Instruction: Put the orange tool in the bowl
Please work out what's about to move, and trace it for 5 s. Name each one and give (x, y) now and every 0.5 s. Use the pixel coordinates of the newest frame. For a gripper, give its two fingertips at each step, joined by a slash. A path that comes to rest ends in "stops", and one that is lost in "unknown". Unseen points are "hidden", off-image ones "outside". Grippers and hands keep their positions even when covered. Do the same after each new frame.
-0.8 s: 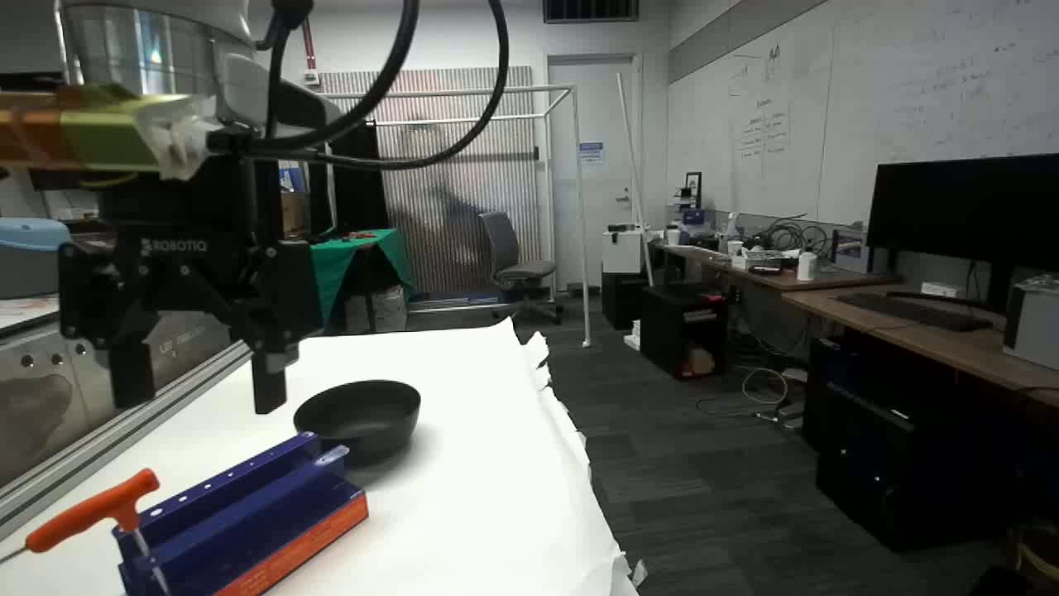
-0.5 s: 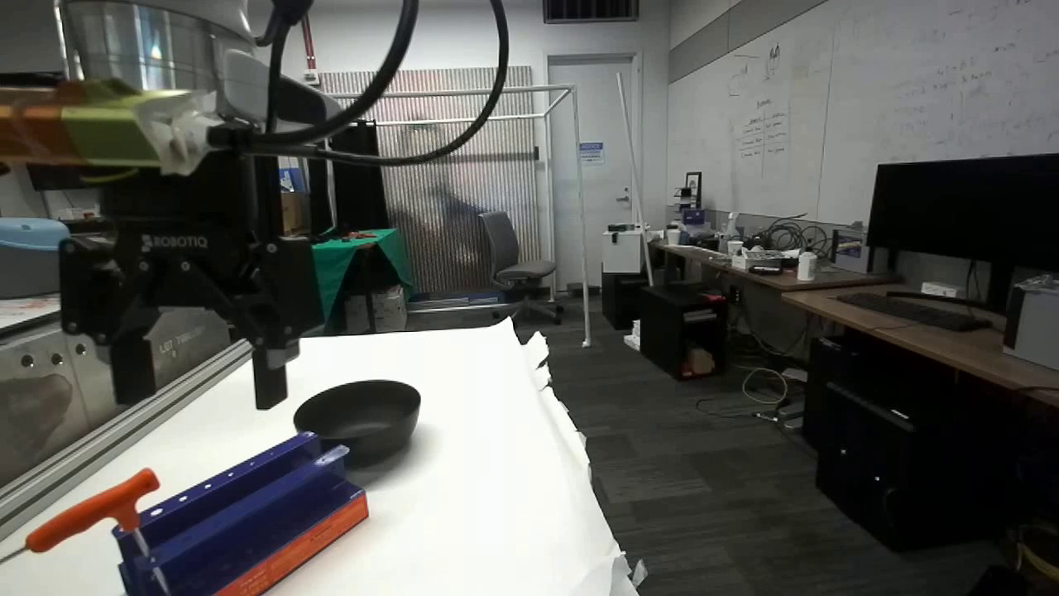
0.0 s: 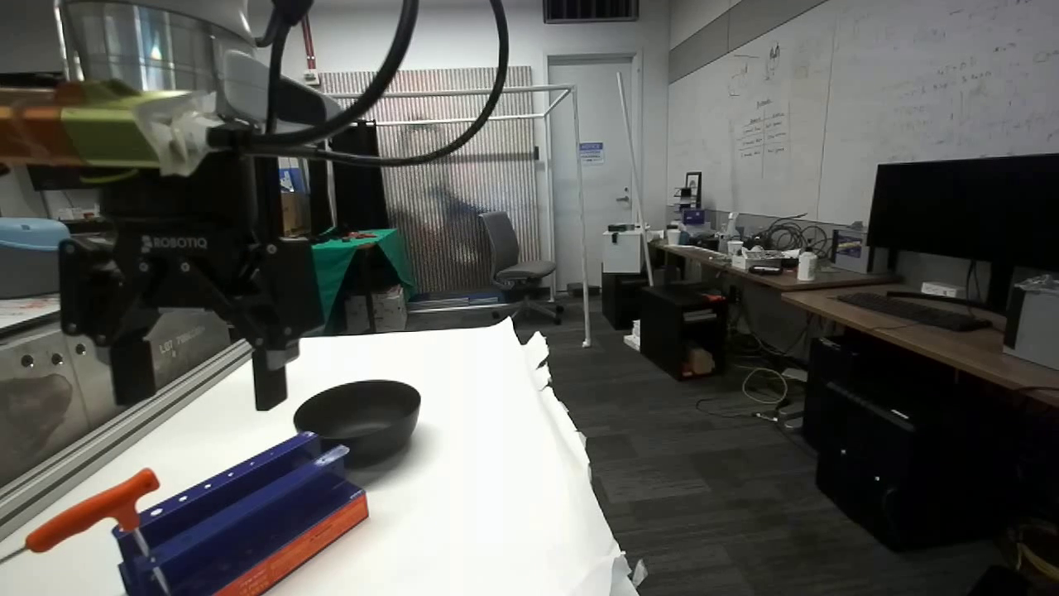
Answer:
orange T-handle hex key: (103, 518) (103, 518) (103, 518) (122, 503) (144, 486) (162, 394) (237, 266) (315, 298) (336, 349) (335, 385) (333, 421)
gripper: (269, 404)/(144, 402) (220, 436)/(124, 425) (157, 473)/(84, 457) (107, 510)/(70, 498) (134, 508)/(122, 503) (173, 406)/(160, 403) (238, 243)/(225, 239) (324, 293)/(312, 287) (354, 374)/(344, 367) (351, 396)/(330, 379) (383, 392)/(341, 360)

